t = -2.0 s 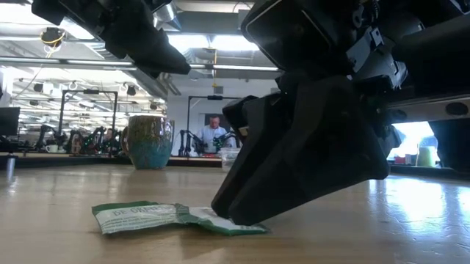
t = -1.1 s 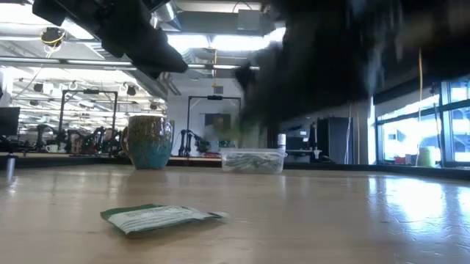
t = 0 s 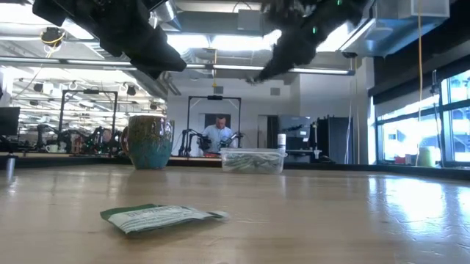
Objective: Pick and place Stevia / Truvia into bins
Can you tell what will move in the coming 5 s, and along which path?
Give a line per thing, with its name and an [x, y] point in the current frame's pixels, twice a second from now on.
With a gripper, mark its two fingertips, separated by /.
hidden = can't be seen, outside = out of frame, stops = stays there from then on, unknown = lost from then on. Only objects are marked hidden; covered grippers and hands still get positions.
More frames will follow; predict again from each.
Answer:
green and white sweetener packet: [254, 79] [266, 131] [264, 153] [262, 158] stops
green and white sweetener packet: [159, 218] [159, 218] [159, 218] [159, 218] [159, 218] [159, 218] [159, 218] [161, 202] [164, 176] [166, 150] [248, 69]
robot's left gripper: [183, 66]/[177, 59] [183, 66]/[177, 59] [184, 66]/[178, 60] [185, 56]/[178, 48] [184, 49]/[165, 40] [177, 143]/[146, 140] [175, 157]/[149, 157] [169, 203]/[148, 208] [159, 212]/[145, 216] [152, 211]/[151, 211] [247, 72]/[247, 72]
robot's right gripper: [254, 80]/[254, 80] [271, 134]/[271, 133] [270, 149]/[271, 148] [265, 87]/[263, 91] [282, 56]/[278, 63] [283, 55]/[279, 62] [283, 55]/[279, 62] [283, 56]/[279, 62] [283, 56]/[279, 63] [283, 56]/[279, 63] [292, 40]/[288, 48]

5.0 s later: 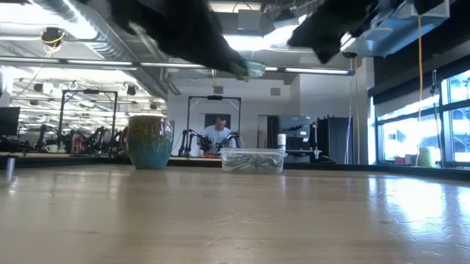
green and white sweetener packet: [248, 69] [250, 109] [243, 148] [244, 154] stops
robot's left gripper: [247, 72]/[247, 72] [252, 108]/[252, 108] [243, 145]/[243, 145] [243, 145]/[244, 146] [238, 76]/[240, 75] [180, 32]/[180, 30] [151, 38]/[150, 34] [138, 37]/[137, 34] [133, 44]/[132, 41] [133, 52]/[133, 48] [134, 60]/[133, 57]
robot's right gripper: [292, 40]/[288, 48] [321, 19]/[315, 27] [320, 30]/[315, 36] [324, 37]/[319, 43] [331, 29]/[326, 35] [362, 31]/[356, 37] [381, 42]/[374, 49] [393, 42]/[385, 49] [396, 45]/[388, 52] [390, 55]/[383, 61] [390, 58]/[383, 64]

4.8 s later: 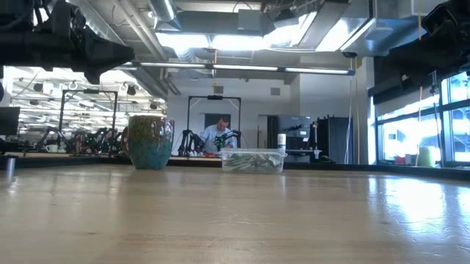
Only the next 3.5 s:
robot's right gripper: [389, 54]/[383, 61] [390, 60]/[383, 66] [385, 63]/[380, 68] [386, 65]/[380, 70] [386, 65]/[380, 69] [386, 75]/[380, 78] stops

